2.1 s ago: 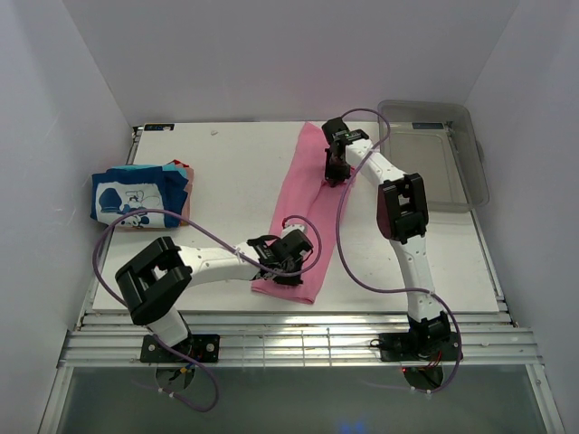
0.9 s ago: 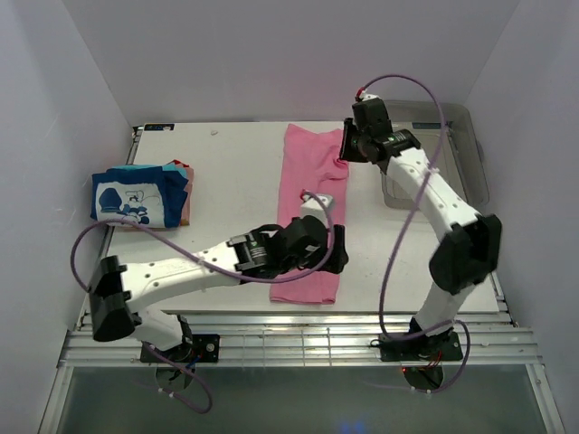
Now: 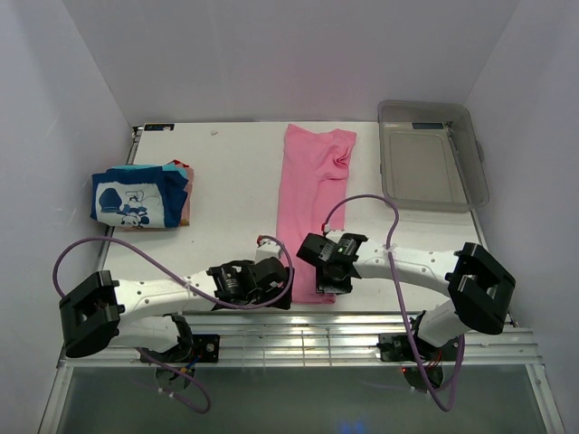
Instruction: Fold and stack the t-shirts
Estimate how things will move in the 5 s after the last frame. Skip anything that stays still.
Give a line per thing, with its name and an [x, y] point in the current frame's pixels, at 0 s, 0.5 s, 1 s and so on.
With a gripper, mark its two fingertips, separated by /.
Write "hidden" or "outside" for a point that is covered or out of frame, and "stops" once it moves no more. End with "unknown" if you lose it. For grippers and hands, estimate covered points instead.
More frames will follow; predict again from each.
pink t-shirt: [312, 212] [312, 212] [312, 212] [315, 225] [318, 216] [319, 206] [320, 198] [320, 194] [320, 194] [320, 194] [319, 206]
robot's left gripper: [262, 293]/[290, 299] [263, 295]/[291, 301] [280, 296]/[280, 296] [275, 310]/[275, 310] [282, 271]/[282, 271] [289, 228]/[289, 228] [293, 190]/[293, 190] [276, 184]/[296, 184] [305, 183]/[305, 183] [314, 233]/[314, 233] [311, 253]/[311, 253]
robot's right gripper: [324, 291]/[336, 291] [327, 296]/[339, 297] [331, 298]/[331, 298] [328, 321]/[328, 321] [336, 281]/[336, 281] [342, 241]/[342, 241] [346, 202]/[346, 202] [342, 189]/[357, 189] [334, 184]/[334, 184] [319, 202]/[319, 202] [314, 202]/[314, 202]

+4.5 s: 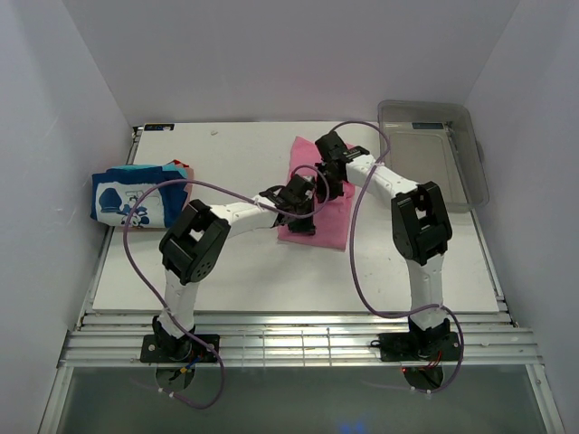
pink t-shirt: [320, 194] [319, 206] [318, 214] [316, 213] [316, 212] [316, 212] [316, 212] [310, 233] [307, 241] [311, 232] [313, 225]
robot's left gripper: [314, 233]/[314, 233] [311, 255]/[311, 255] [312, 273]/[312, 273] [260, 232]/[287, 230] [259, 254]/[284, 254] [263, 252]/[288, 252] [277, 259]/[277, 259] [269, 290]/[269, 290] [271, 259]/[271, 259] [276, 228]/[276, 228] [282, 213]/[282, 213]
robot's right gripper: [319, 201]/[319, 201] [314, 201]/[314, 201] [321, 182]/[327, 182] [326, 255]/[349, 255] [327, 267]/[350, 269] [329, 267]/[347, 268] [333, 266]/[333, 266] [330, 295]/[331, 295] [315, 279]/[315, 279] [343, 236]/[344, 236] [341, 225]/[341, 225]

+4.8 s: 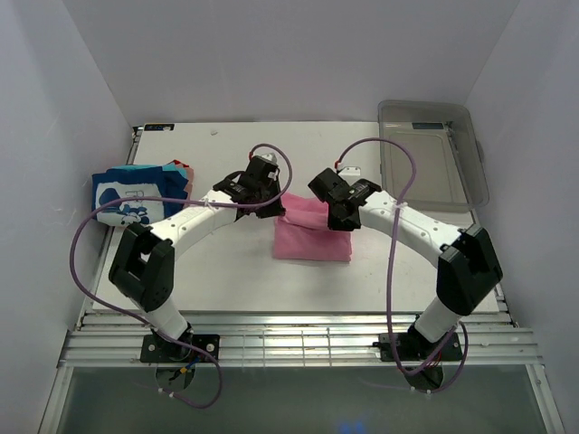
pink t-shirt: [313, 229] [313, 217] [313, 204] [313, 195] [313, 195] [313, 196] [312, 203] [311, 209] [310, 217] [307, 239] [308, 241]
robot's left gripper: [283, 212]/[283, 212] [282, 209]/[282, 209] [273, 173]/[288, 168] [286, 170]/[286, 170] [313, 203]/[313, 203] [306, 225]/[306, 225] [299, 243]/[299, 243] [268, 214]/[292, 208] [261, 223]/[282, 217] [258, 248]/[278, 241] [283, 249]/[301, 242]
robot's right gripper: [343, 226]/[343, 226] [341, 214]/[341, 214] [338, 180]/[344, 181] [334, 163]/[334, 163] [316, 188]/[316, 188] [311, 183]/[311, 183] [320, 172]/[320, 172] [316, 196]/[316, 196] [314, 223]/[314, 223] [311, 239]/[311, 239] [310, 241]/[310, 241]

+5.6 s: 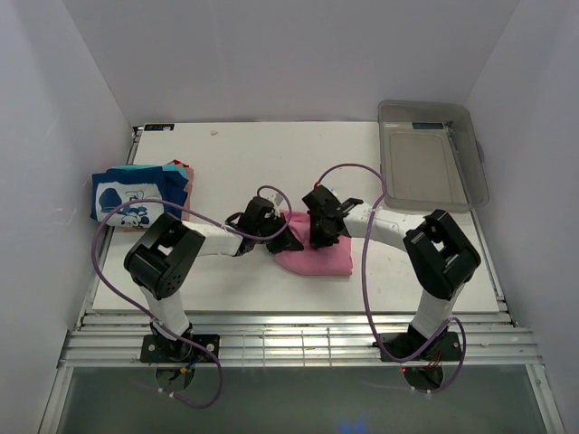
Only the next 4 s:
pink t-shirt: [313, 245] [273, 211] [210, 190] [174, 174] [153, 166] [138, 178] [132, 184] [130, 186] [124, 191]
robot's left gripper: [302, 248]/[302, 248] [260, 205]/[261, 205] [202, 181]/[204, 181] [167, 161]/[169, 161] [138, 157]/[139, 156] [99, 187]/[105, 183] [112, 182]/[137, 166] [121, 161]/[150, 143] [146, 170]/[174, 155]
robot's right gripper: [314, 245]/[314, 245] [315, 238]/[317, 238] [315, 245]/[317, 245] [318, 252]/[321, 252] [322, 256]/[324, 256] [326, 259]/[328, 259] [328, 259]/[330, 259] [319, 235]/[322, 235] [324, 242]/[326, 242]

